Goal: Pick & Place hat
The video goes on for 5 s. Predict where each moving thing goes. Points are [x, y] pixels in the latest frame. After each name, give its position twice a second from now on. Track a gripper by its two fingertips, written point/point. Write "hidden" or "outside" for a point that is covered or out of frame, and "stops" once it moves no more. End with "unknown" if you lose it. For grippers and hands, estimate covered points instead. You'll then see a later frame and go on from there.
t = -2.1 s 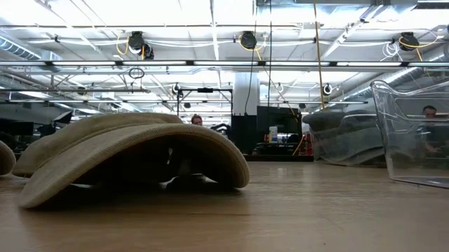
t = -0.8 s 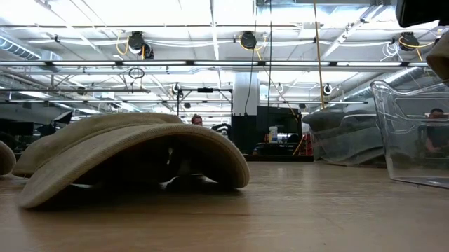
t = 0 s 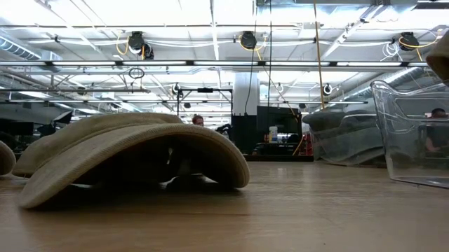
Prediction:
tan baseball cap: [441, 59] [441, 59] [443, 147] stops
robot's left gripper: outside outside outside outside outside outside outside outside [140, 38]/[139, 32] [50, 95]/[52, 91] outside
robot's right gripper: outside outside outside outside outside [307, 1]/[307, 1] [293, 0]/[293, 0] [298, 2]/[298, 2] [292, 18]/[292, 18] [287, 29]/[287, 29] [287, 29]/[287, 29]

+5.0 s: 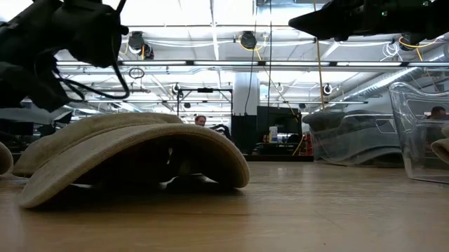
tan baseball cap: [3, 159] hidden hidden [40, 150] [135, 137] hidden hidden hidden hidden [182, 114] [223, 62]
robot's left gripper: outside outside outside [69, 162]/[70, 162] [164, 113]/[165, 113] [161, 115]/[165, 114] [128, 122]/[140, 121] [123, 141]/[126, 143] [124, 148]/[124, 148] [167, 100]/[167, 100] [206, 27]/[206, 27]
robot's right gripper: [287, 29]/[287, 29] [287, 31]/[287, 31] [288, 33]/[288, 33] [287, 31]/[287, 31] [287, 30]/[287, 30] [287, 30]/[287, 30] [287, 32]/[287, 32] [288, 34]/[288, 34] [288, 33]/[288, 33] [285, 40]/[285, 40] [266, 50]/[265, 56]

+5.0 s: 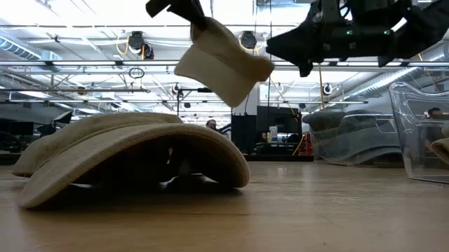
tan baseball cap: [223, 62] [223, 50] [219, 52] [223, 49] [271, 47] [326, 39] [338, 29] hidden hidden hidden hidden
robot's left gripper: [206, 27]/[206, 27] [209, 4]/[209, 4] [209, 1]/[208, 1] [209, 4]/[209, 4] [200, 16]/[203, 15] [194, 38]/[199, 30] [182, 5]/outside outside stops
robot's right gripper: [266, 50]/[265, 56] [260, 38]/[256, 54] [252, 28]/[242, 49] [249, 23]/[246, 26] outside outside outside outside outside outside outside

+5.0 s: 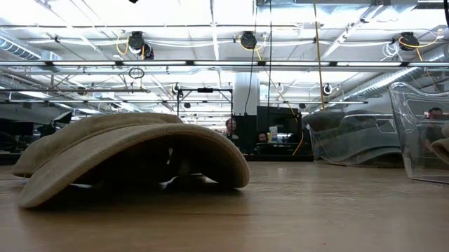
tan baseball cap: hidden hidden hidden hidden hidden hidden hidden hidden hidden [443, 87] [438, 74]

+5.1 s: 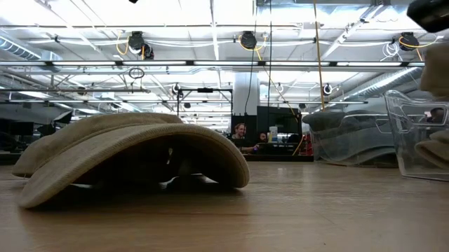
tan baseball cap: [436, 149] [434, 149] [433, 149] [435, 154] [437, 159] [439, 162] [437, 162] stops
tan baseball cap: [437, 71] [434, 70] [431, 69] [432, 94] [433, 118] [434, 137] [432, 136] stops

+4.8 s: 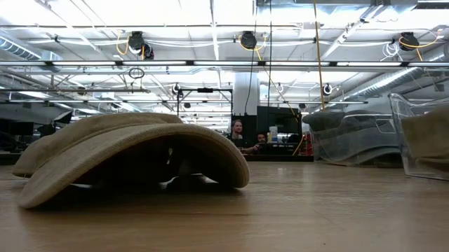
tan baseball cap: [130, 155] [130, 155] [130, 155] [130, 155] [130, 155] [130, 155] [132, 155] [139, 153] [204, 87] [260, 32] [272, 20]
robot's left gripper: outside outside outside [206, 14]/outside [169, 65]/[177, 24] [150, 131]/[165, 111] [147, 133]/[158, 118] [153, 124]/[153, 123] [185, 69]/[185, 69] [243, 22]/[242, 23] [255, 5]/[254, 6]
robot's right gripper: outside outside outside [344, 8]/[337, 17] [341, 18]/[333, 25] [343, 14]/[334, 23] [344, 14]/[335, 22] [344, 15]/[335, 23] [339, 19]/[332, 29] [322, 33]/[316, 45] [310, 3]/[302, 20]

